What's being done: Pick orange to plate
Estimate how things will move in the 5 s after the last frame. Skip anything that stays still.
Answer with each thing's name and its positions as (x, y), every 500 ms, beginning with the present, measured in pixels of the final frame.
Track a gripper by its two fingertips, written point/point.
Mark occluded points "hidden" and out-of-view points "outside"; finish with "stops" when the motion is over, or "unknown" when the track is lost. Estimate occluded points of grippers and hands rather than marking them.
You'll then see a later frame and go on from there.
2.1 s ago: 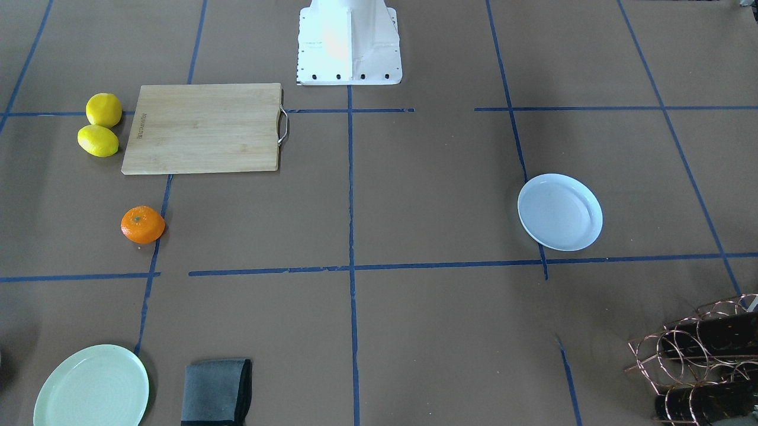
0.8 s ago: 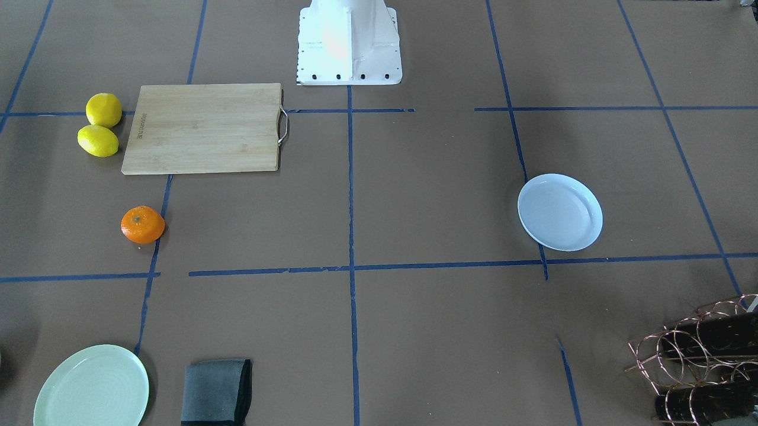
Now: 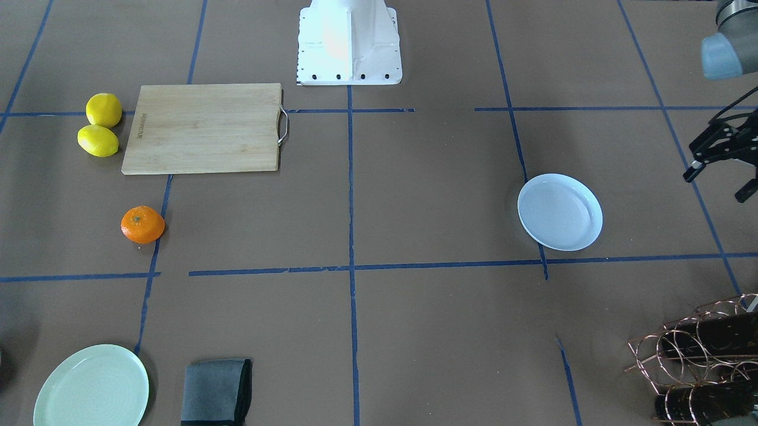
pale blue plate: (559, 212) (559, 212) (559, 212) (557, 212) (547, 214) (509, 221) (414, 237) (384, 233) (356, 228) (342, 225) (342, 225)
robot's left gripper: (746, 196)/(696, 177) (647, 206)/(608, 199) (615, 211)/(588, 211) (610, 215)/(589, 215) (596, 215)/(595, 215) (569, 216)/(568, 216) (463, 233)/(462, 233) (391, 219)/(390, 219) (391, 218)/(385, 218) (455, 200)/(413, 194) (620, 204)/(566, 192)

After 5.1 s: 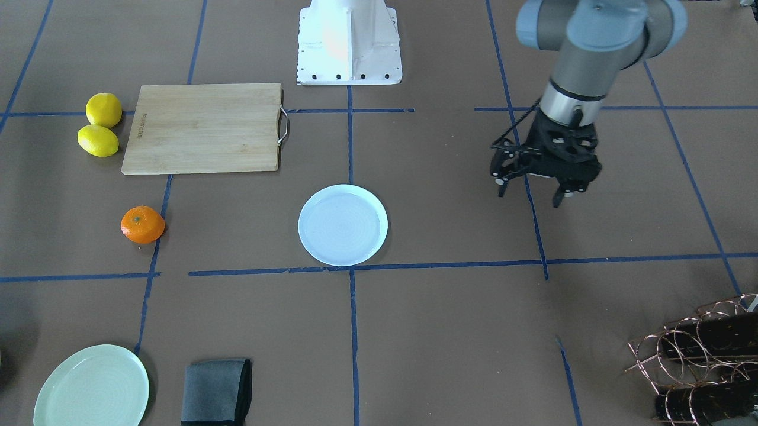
orange: (142, 225) (142, 225) (142, 225) (142, 225) (142, 225) (147, 226) (155, 227) (164, 229) (216, 229) (283, 228) (329, 227)
robot's left gripper: (653, 203)/(597, 190) outside/(726, 161) outside stops
robot's right gripper: outside outside outside (75, 192)/(24, 209) (147, 213)/(100, 228) (160, 222)/(114, 235) (166, 224)/(122, 236) (174, 230)/(137, 241) (240, 231)/(205, 241) (342, 241)/(306, 245) (370, 235)/(336, 237)

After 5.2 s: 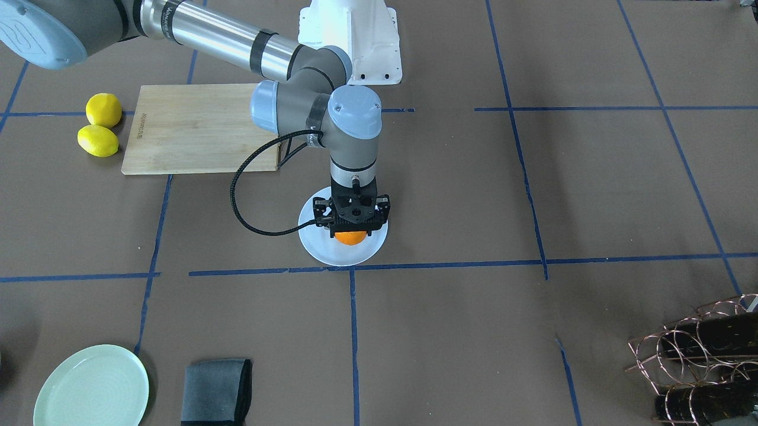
robot's right gripper: (368, 234)/(335, 236) (368, 234)/(331, 236) (350, 239)/(303, 245) (192, 260)/(136, 278) outside outside outside outside outside stops

